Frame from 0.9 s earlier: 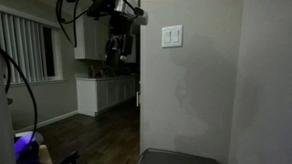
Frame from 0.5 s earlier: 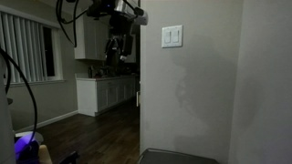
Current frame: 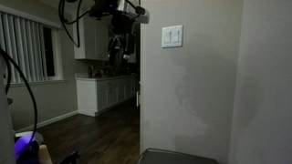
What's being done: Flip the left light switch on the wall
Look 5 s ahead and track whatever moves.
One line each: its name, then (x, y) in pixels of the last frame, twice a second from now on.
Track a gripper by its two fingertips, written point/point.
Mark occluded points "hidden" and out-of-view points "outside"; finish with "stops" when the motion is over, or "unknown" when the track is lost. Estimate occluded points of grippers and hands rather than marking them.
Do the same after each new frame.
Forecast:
black robot gripper: (111, 65)/(125, 64) (132, 60)/(142, 59) (152, 55)/(160, 54) (160, 47)/(162, 47) (163, 45)/(164, 44) (161, 41)/(163, 39) (162, 36)/(164, 35) (165, 36)/(166, 34) (164, 40)/(166, 38) (163, 45)/(165, 44) (162, 51)/(165, 50)

